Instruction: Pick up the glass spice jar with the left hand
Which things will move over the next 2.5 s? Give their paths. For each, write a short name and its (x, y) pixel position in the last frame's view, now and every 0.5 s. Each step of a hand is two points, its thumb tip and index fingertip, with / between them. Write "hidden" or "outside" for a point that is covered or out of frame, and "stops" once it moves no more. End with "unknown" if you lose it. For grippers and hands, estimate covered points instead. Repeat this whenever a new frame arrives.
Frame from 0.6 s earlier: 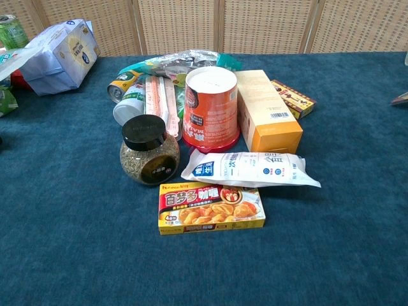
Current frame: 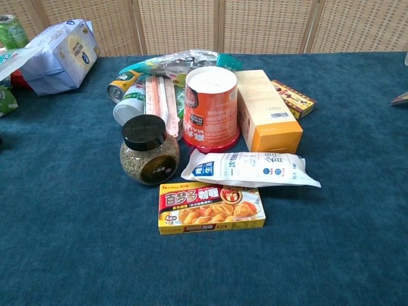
glass spice jar with black lid: (150, 150) (150, 150) (150, 150) (154, 149) (156, 137) (142, 49)
left robot hand: outside (45, 150)/(96, 73) (108, 171)/(154, 101) (133, 175)/(175, 116) (139, 165)/(175, 113) (123, 82)/(163, 24)

